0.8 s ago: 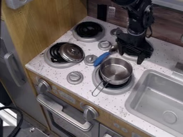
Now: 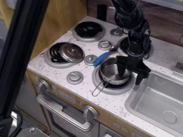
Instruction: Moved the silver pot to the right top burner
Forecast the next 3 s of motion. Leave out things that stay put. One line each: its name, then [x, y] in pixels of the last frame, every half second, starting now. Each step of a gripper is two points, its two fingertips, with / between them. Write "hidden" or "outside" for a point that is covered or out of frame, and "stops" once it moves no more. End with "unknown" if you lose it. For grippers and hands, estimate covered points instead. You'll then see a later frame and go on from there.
silver pot: [116, 71] [124, 61] [132, 51] [134, 46] [133, 45] [134, 45] [134, 46]
black robot gripper: [121, 77]/[137, 85] [130, 67]/[141, 73] [140, 57]/[146, 61] [143, 53]/[146, 56] [142, 52]/[144, 55] [140, 51]/[146, 57] [130, 51]/[143, 58]

